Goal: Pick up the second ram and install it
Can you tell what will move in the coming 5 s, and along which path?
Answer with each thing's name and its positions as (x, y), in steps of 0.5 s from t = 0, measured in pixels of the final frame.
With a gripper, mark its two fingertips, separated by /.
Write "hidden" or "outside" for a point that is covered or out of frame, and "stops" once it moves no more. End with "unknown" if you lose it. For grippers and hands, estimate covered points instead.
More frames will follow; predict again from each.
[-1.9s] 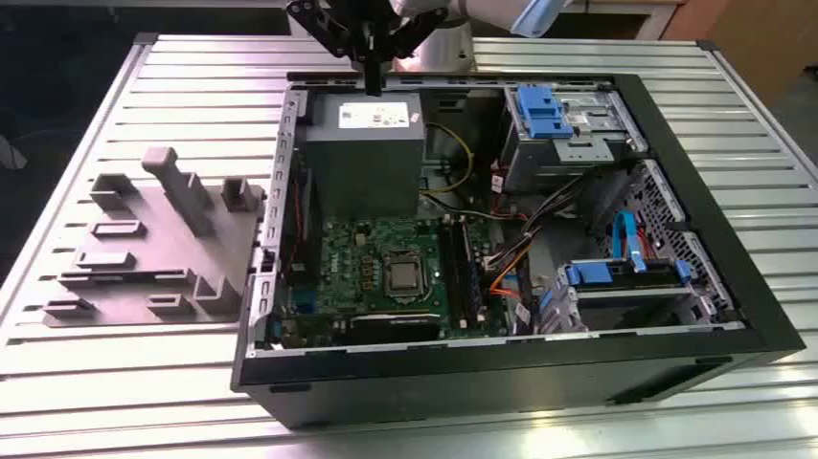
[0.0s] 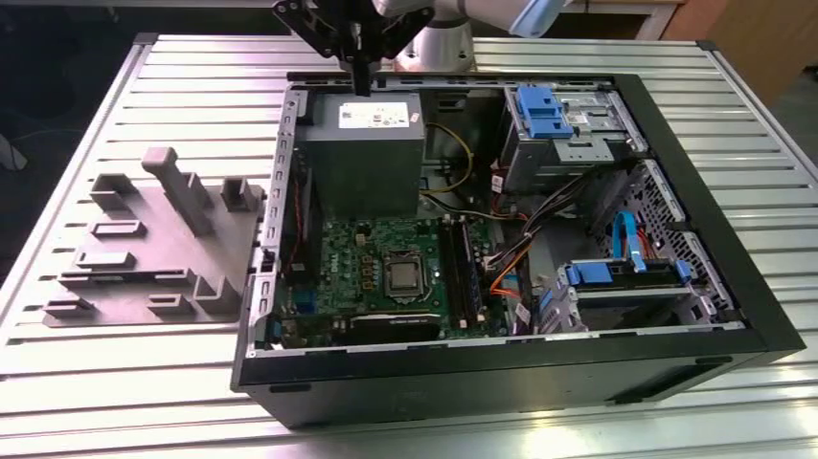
gripper: (359, 105)/(359, 105) (345, 105)/(345, 105) (330, 106)/(330, 106) (318, 106)/(318, 106) (309, 108)/(308, 108) (298, 109)/(297, 109) (284, 111)/(283, 111) (269, 113)/(269, 113) (257, 116)/(257, 116) (247, 120)/(247, 120) (240, 124)/(239, 124)

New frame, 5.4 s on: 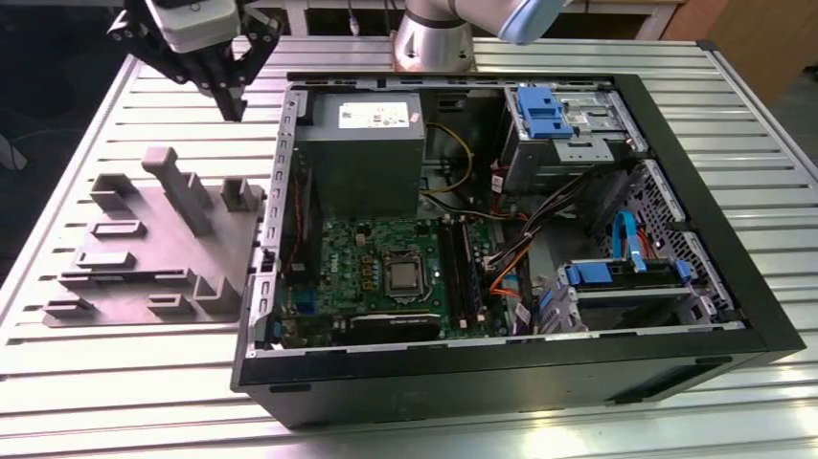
gripper: (233, 129)/(233, 129) (225, 135)/(225, 135) (218, 141)/(217, 141) (207, 148)/(207, 148) (196, 154)/(196, 154) (186, 159)/(186, 159) (175, 164)/(175, 164) (165, 168)/(165, 168) (155, 172)/(154, 172) (145, 176)/(145, 176) (134, 181)/(134, 181)

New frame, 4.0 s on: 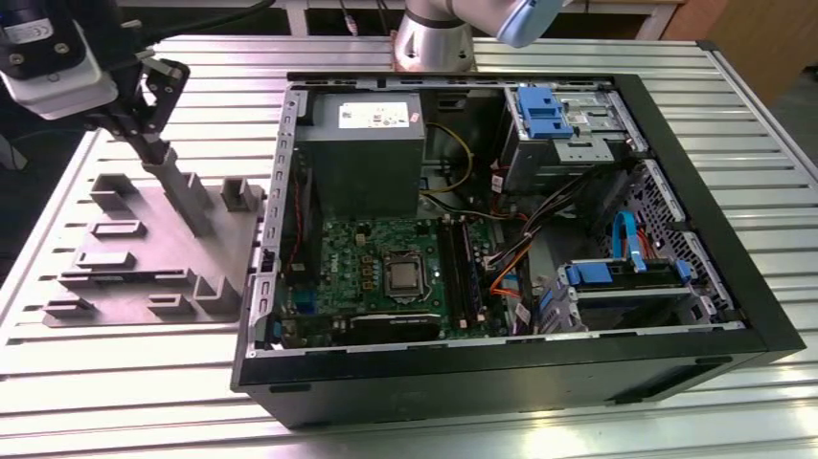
gripper: (155, 172)/(154, 172) (145, 176)/(145, 176) (134, 181)/(134, 181) (124, 186)/(124, 186) (116, 192)/(116, 192) (108, 197)/(108, 197) (102, 202)/(102, 202) (94, 207)/(94, 207) (88, 212)/(88, 212) (87, 218)/(87, 218) (89, 224)/(89, 224)

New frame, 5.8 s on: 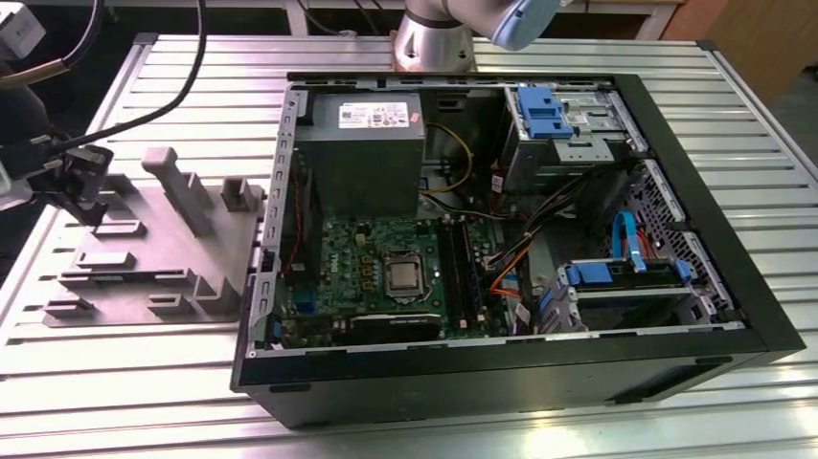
gripper: (90, 233)/(90, 233) (91, 238)/(91, 238) (92, 243)/(92, 243) (93, 247)/(93, 247) stops

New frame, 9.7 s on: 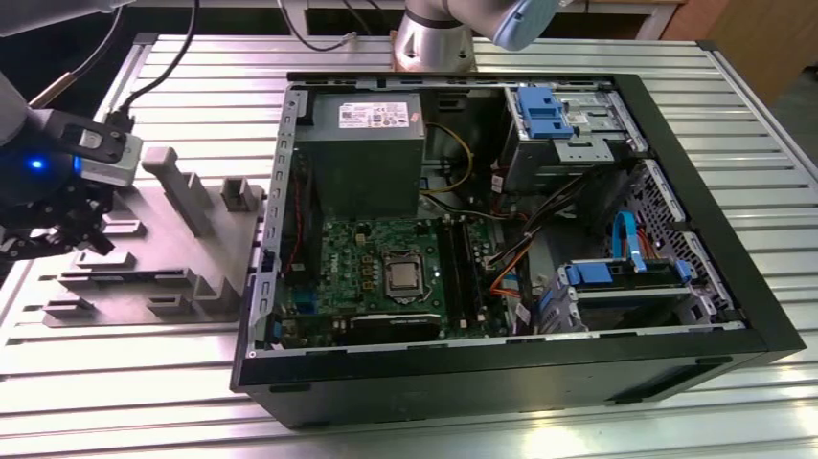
gripper: (97, 264)/(97, 264) (97, 266)/(97, 266) (97, 268)/(97, 268) (98, 269)/(98, 270) (99, 271)/(99, 271) (99, 273)/(99, 273) (100, 275)/(100, 275) stops

